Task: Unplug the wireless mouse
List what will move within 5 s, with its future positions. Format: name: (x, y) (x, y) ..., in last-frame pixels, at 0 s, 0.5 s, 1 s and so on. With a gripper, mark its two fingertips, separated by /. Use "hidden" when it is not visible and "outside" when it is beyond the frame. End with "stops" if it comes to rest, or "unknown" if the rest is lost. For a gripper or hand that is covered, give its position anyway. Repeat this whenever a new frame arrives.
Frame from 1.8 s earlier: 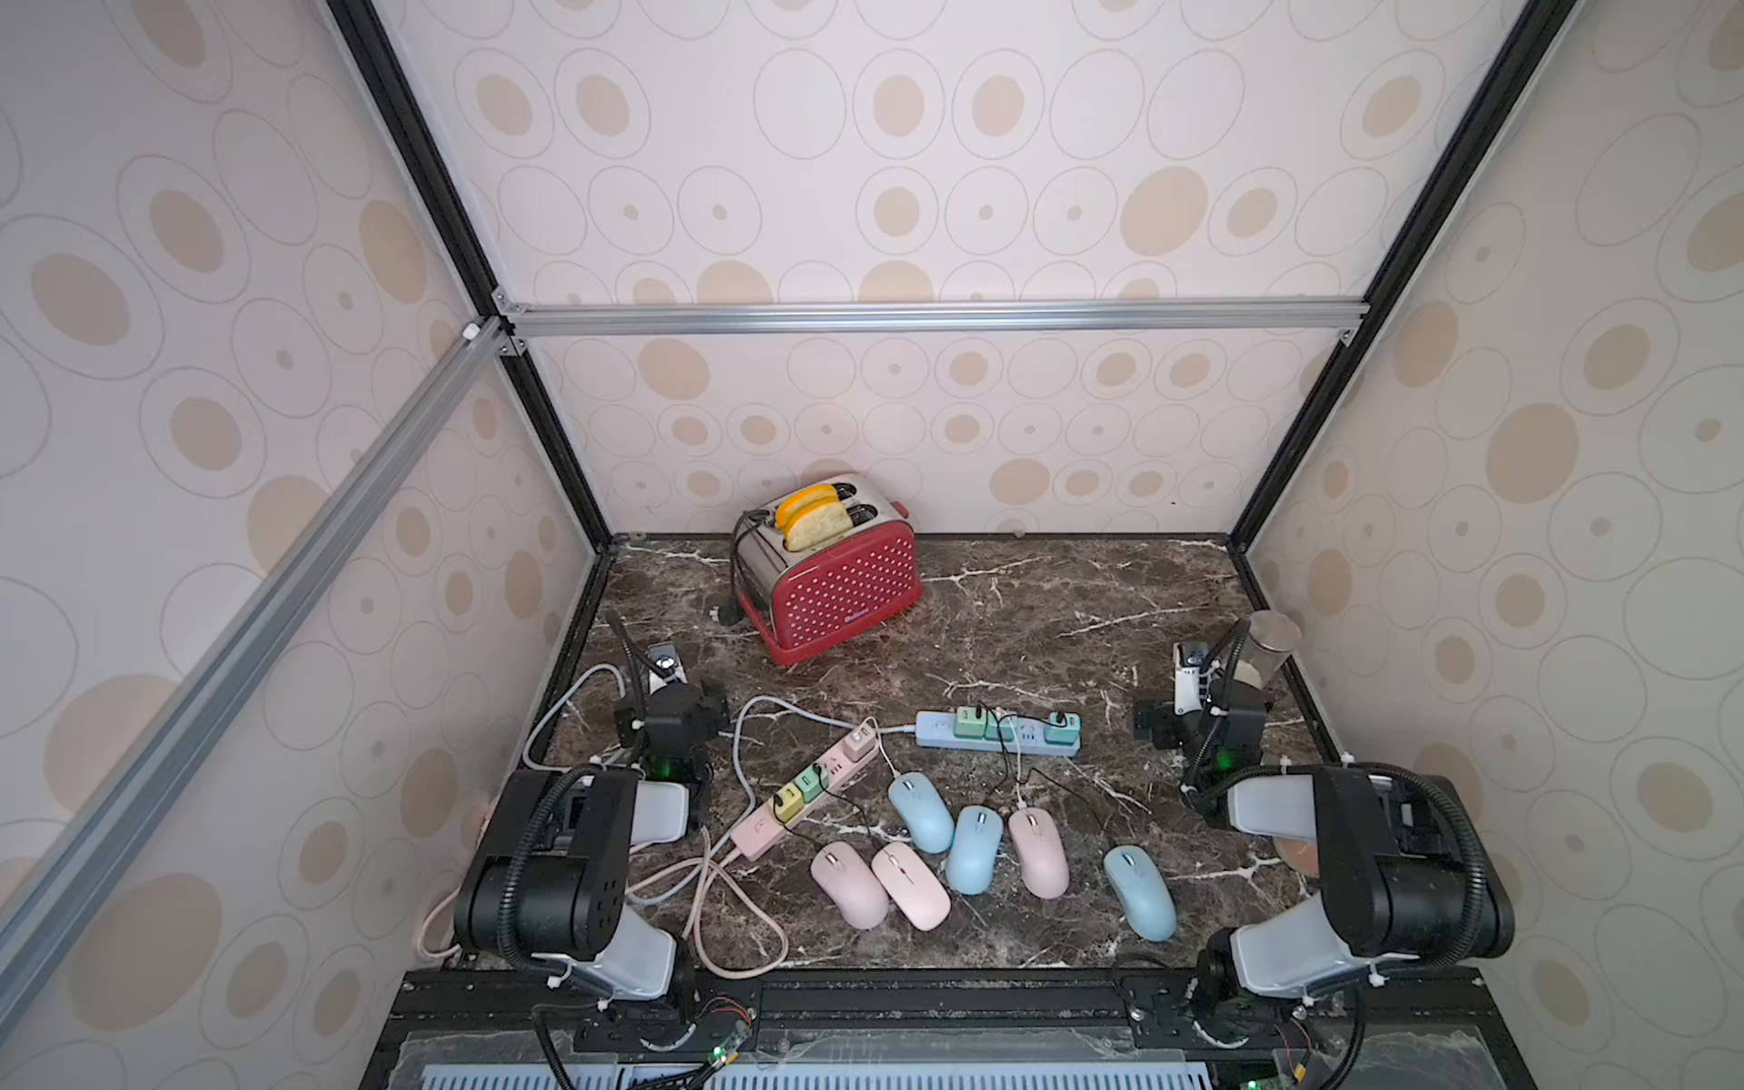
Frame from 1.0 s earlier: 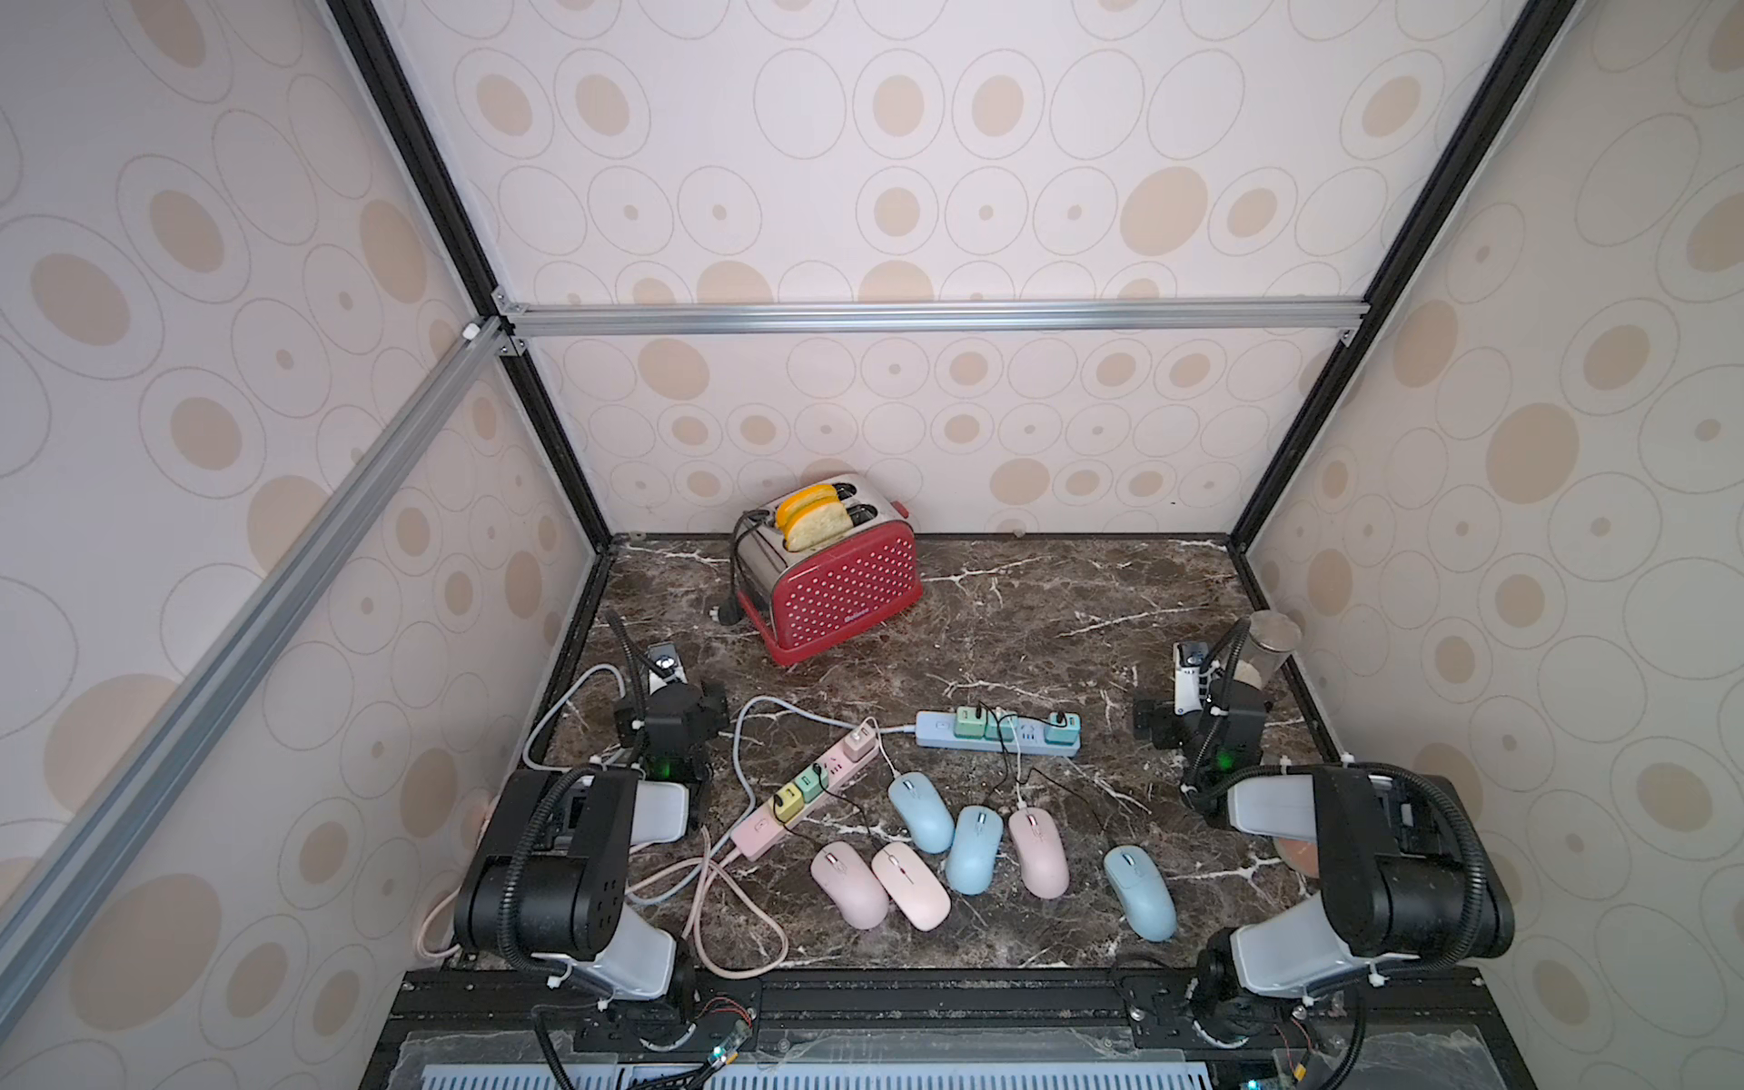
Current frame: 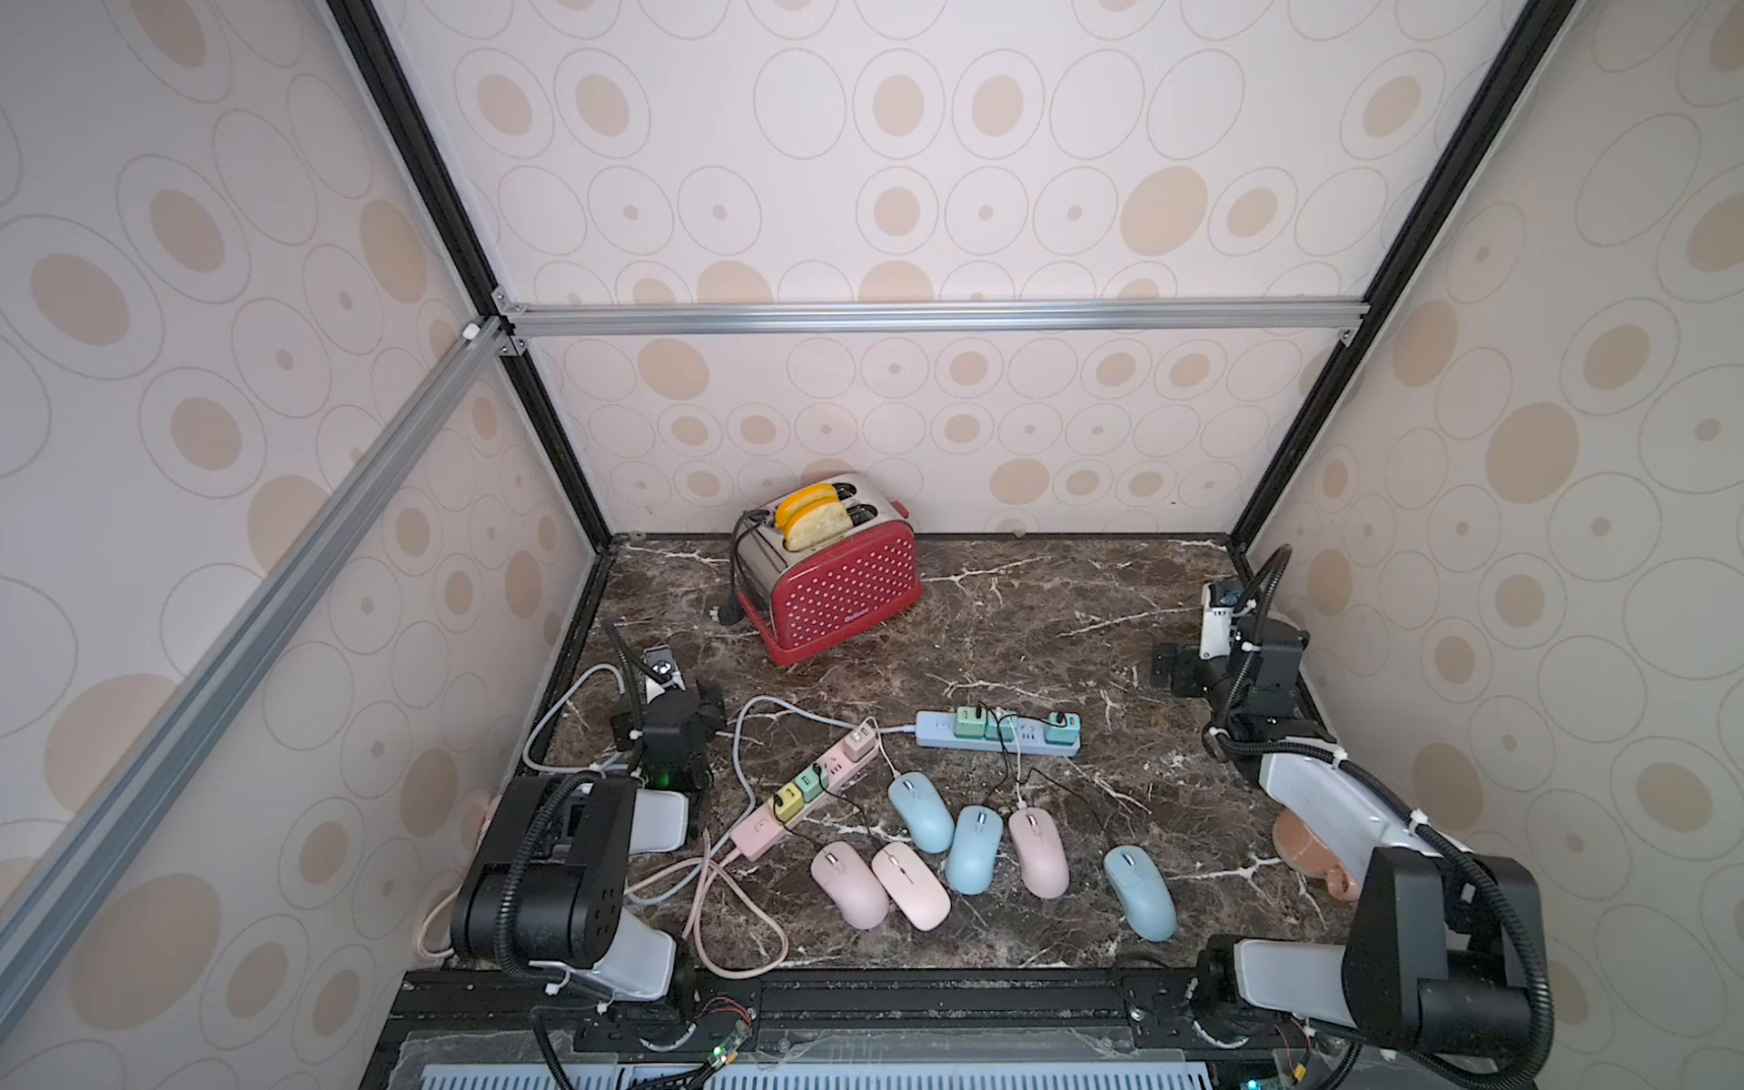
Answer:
left gripper: (629, 700)/(717, 687) (610, 605)/(681, 599) (649, 564)/(698, 586) (805, 646)/(832, 684) (896, 744)/(902, 788) (941, 802)/(921, 841) (887, 804)/(873, 850) (857, 781)/(859, 818) (859, 766)/(874, 791) (859, 756)/(883, 772) (856, 755)/(880, 767)
right gripper: (1153, 679)/(1158, 649) (1164, 649)/(1183, 613) (1136, 627)/(1166, 599) (1093, 679)/(1096, 649) (1088, 729)/(1085, 701) (1093, 752)/(1090, 725) (1088, 750)/(1085, 722) stops

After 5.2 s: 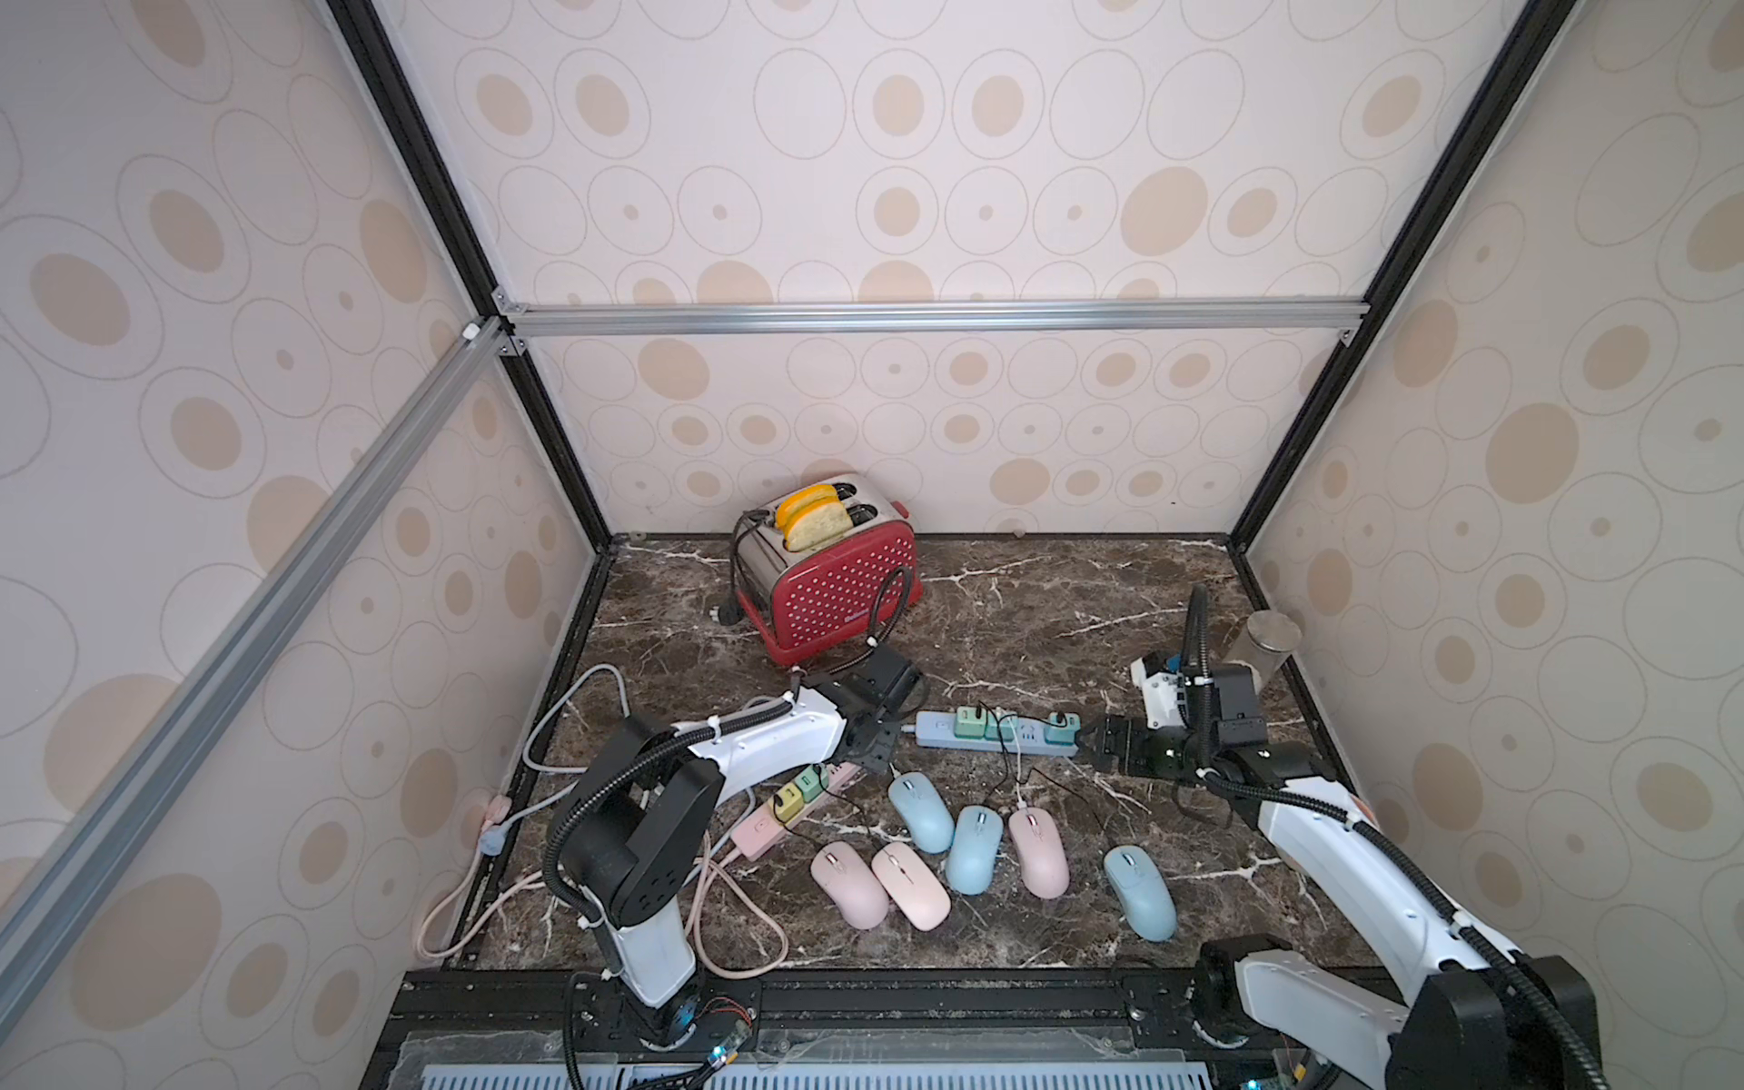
blue mouse: (921, 809) (921, 809) (921, 809) (921, 809) (920, 800) (912, 778) (907, 763) stops
left gripper: (856, 758)/(880, 768) (858, 768)/(883, 785) (861, 771)/(877, 785) (867, 758)/(883, 768) (871, 740)/(887, 748) (872, 713)/(888, 720) (866, 694)/(883, 702) (837, 704)/(857, 723) (808, 714)/(830, 744) (777, 722)/(802, 761) (736, 720)/(765, 766)
right gripper: (1076, 752)/(1076, 728) (1076, 752)/(1076, 728) (1076, 752)/(1076, 728) (1076, 752)/(1076, 728) (1076, 752)/(1076, 728) (1076, 752)/(1076, 728) (1064, 762)/(1067, 740) (1004, 812)/(1018, 803) (945, 862)/(968, 865) (891, 903)/(925, 916) (865, 910)/(903, 920)

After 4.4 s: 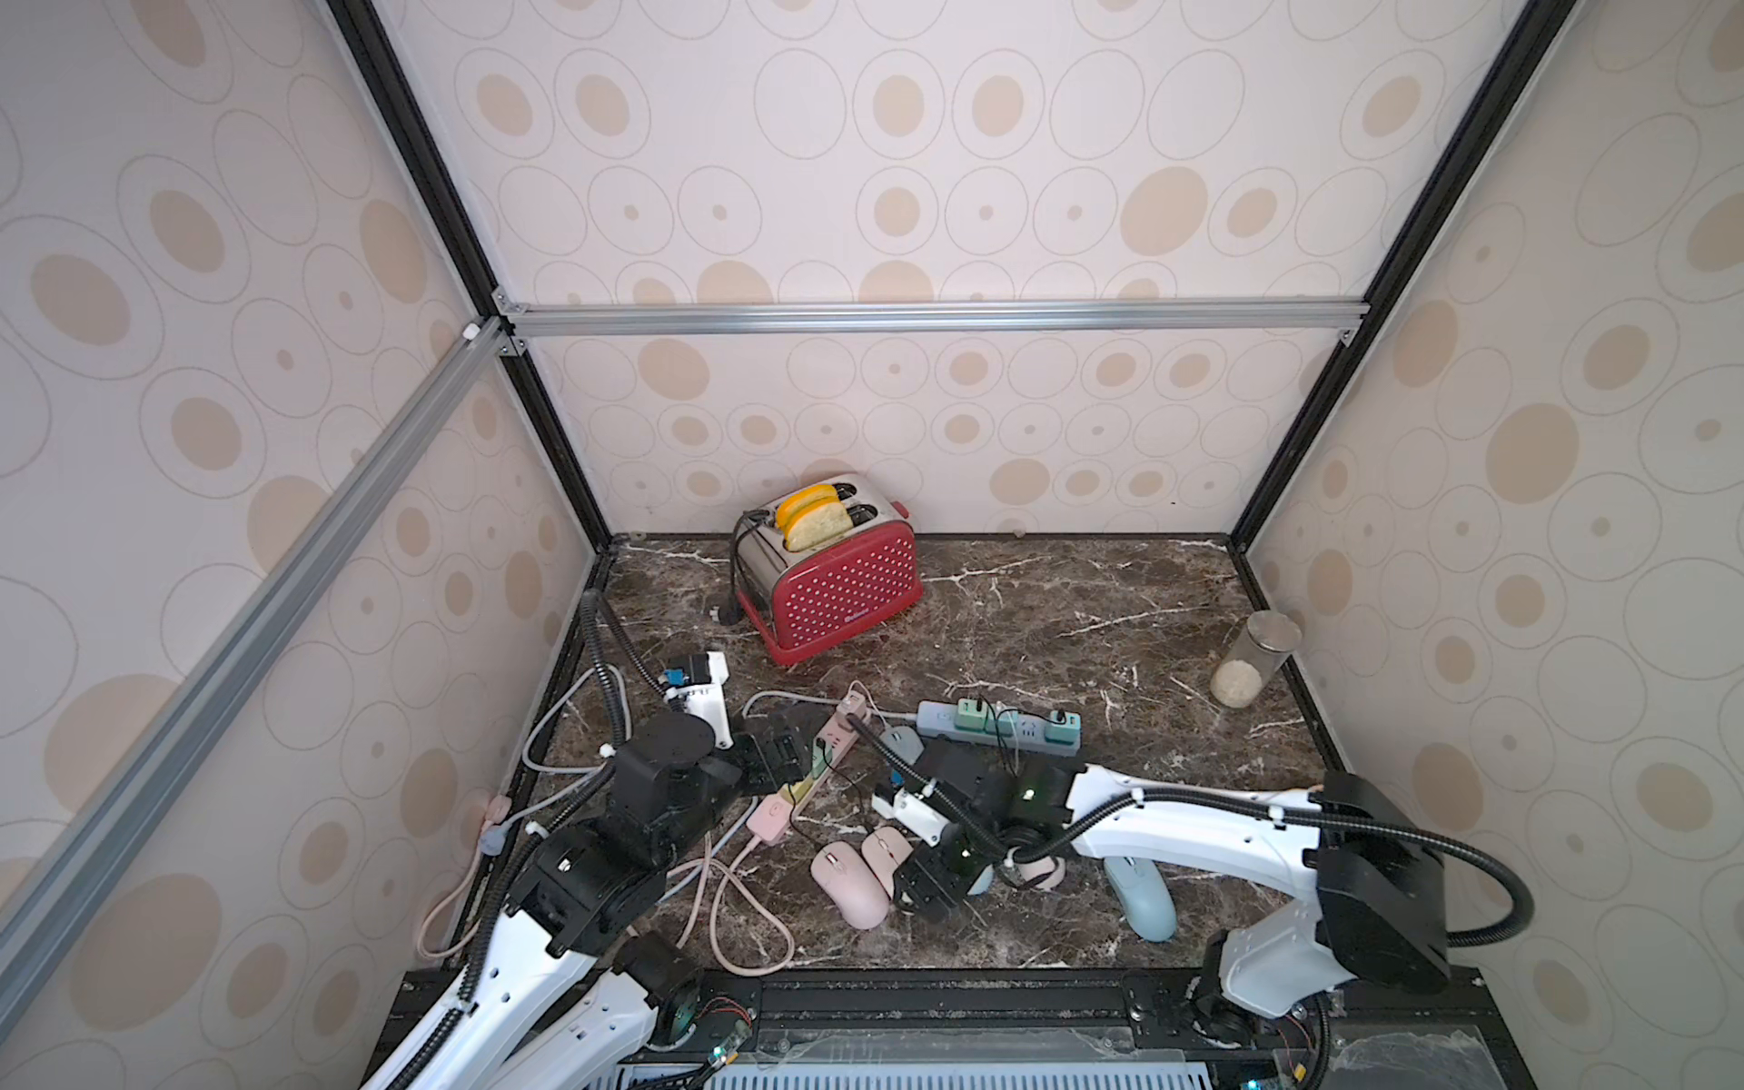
pink mouse: (850, 883) (850, 883) (850, 883) (850, 883) (847, 886) (867, 872) (856, 864) (856, 850) (858, 842) (861, 834) (864, 826)
left gripper: (785, 722)/(809, 760) (744, 720)/(772, 765) (703, 718)/(735, 769) (662, 717)/(698, 774) (662, 717)/(698, 774) (670, 714)/(706, 771) (722, 760)/(752, 798) (760, 793)/(774, 815) (785, 798)/(796, 815) (797, 793)/(807, 808) (810, 787)/(819, 801)
right gripper: (897, 902)/(929, 916) (870, 908)/(907, 919) (844, 915)/(886, 923) (818, 921)/(864, 926) (809, 913)/(872, 894) (828, 894)/(888, 877) (842, 888)/(894, 877) (845, 872)/(891, 861) (850, 864)/(897, 853) (853, 856)/(899, 843) (856, 848)/(900, 833)

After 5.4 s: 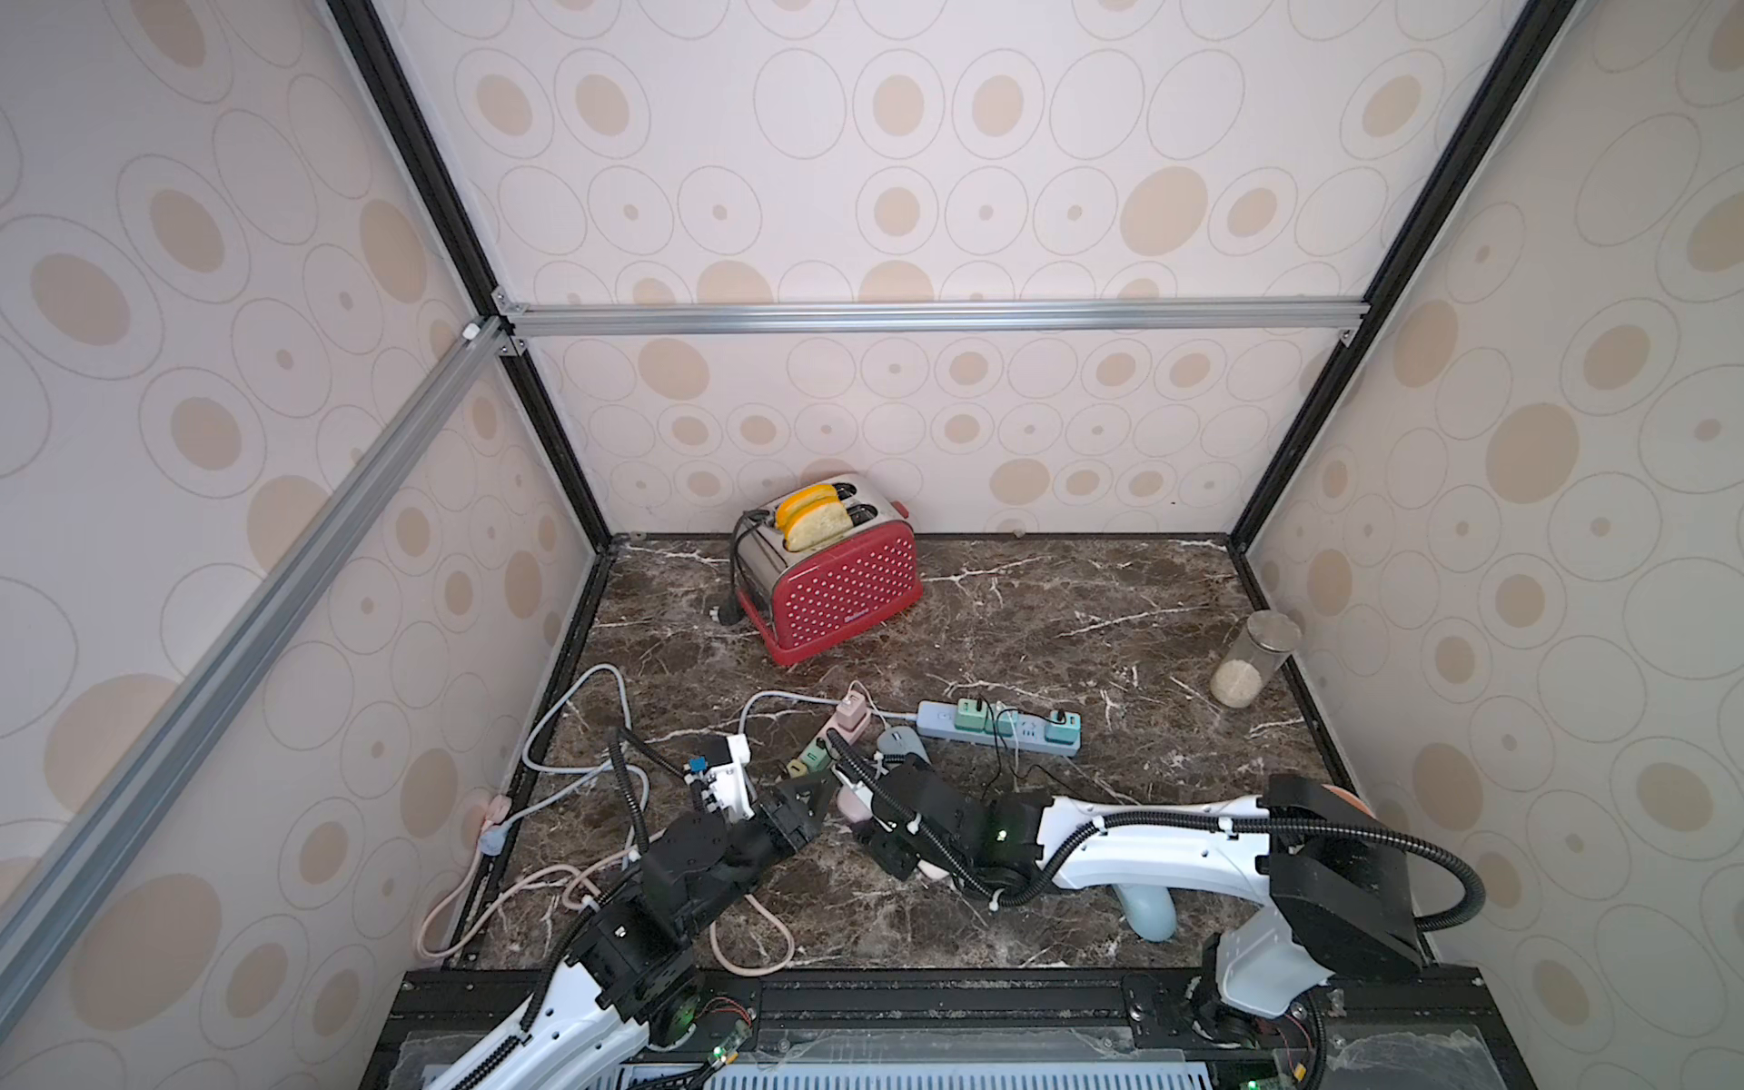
pink mouse: (867, 820) (870, 817) (871, 819) (868, 823) (865, 822) (863, 821) (862, 824) (864, 831) (876, 858) (893, 885) (899, 889)
left gripper: (820, 782)/(828, 796) (824, 780)/(832, 792) (824, 781)/(832, 792) (821, 782)/(830, 793) (820, 782)/(828, 793) (819, 783)/(827, 794) (812, 786)/(820, 797) (814, 794)/(822, 805) (808, 794)/(816, 804) (790, 790)/(798, 801) (780, 792)/(792, 809)
right gripper: (858, 842)/(902, 826) (862, 840)/(905, 824) (862, 842)/(906, 826) (860, 845)/(903, 828) (857, 844)/(901, 827) (855, 843)/(899, 826) (849, 846)/(897, 830) (851, 854)/(900, 836) (863, 881)/(910, 862) (873, 903)/(922, 884) (873, 903)/(931, 886)

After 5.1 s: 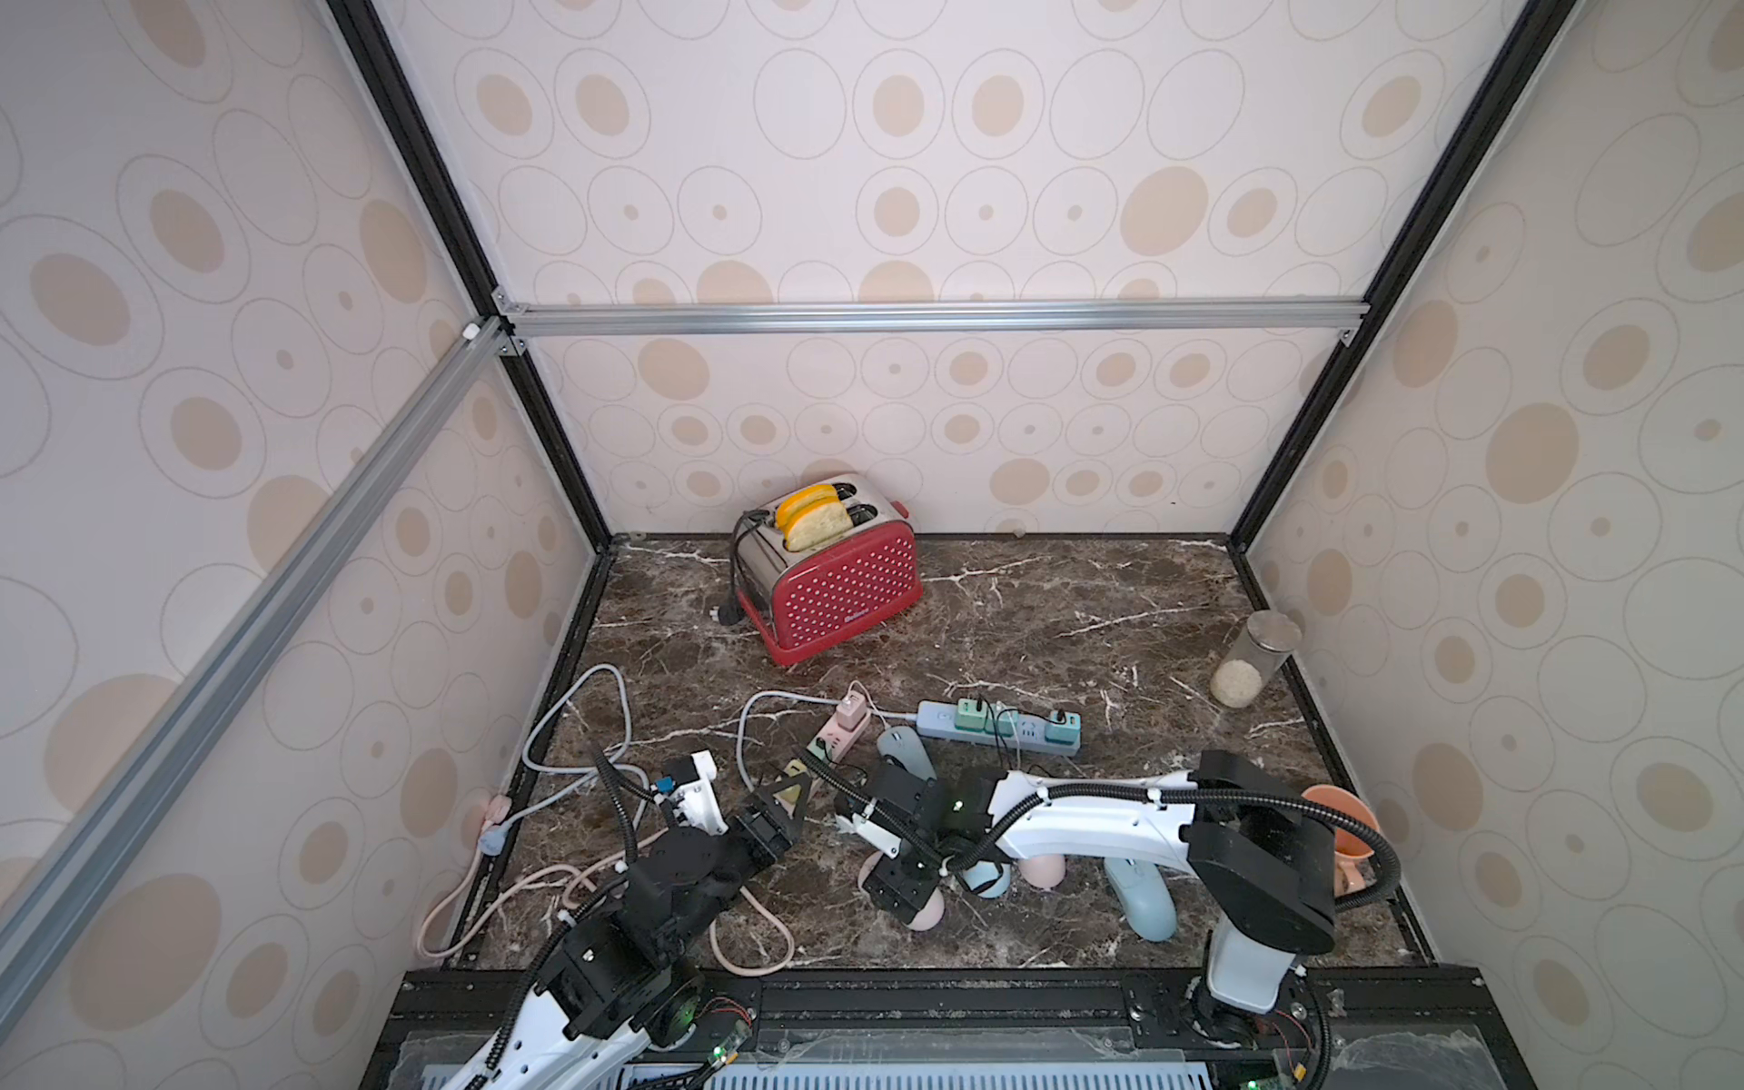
right gripper: (872, 902)/(932, 886) (897, 839)/(940, 847) (910, 794)/(942, 809) (910, 785)/(940, 801) (912, 785)/(942, 801) (913, 785)/(943, 801) (892, 767)/(919, 782) (872, 749)/(894, 763) (854, 738)/(873, 754) (844, 734)/(861, 752) (838, 733)/(852, 750)

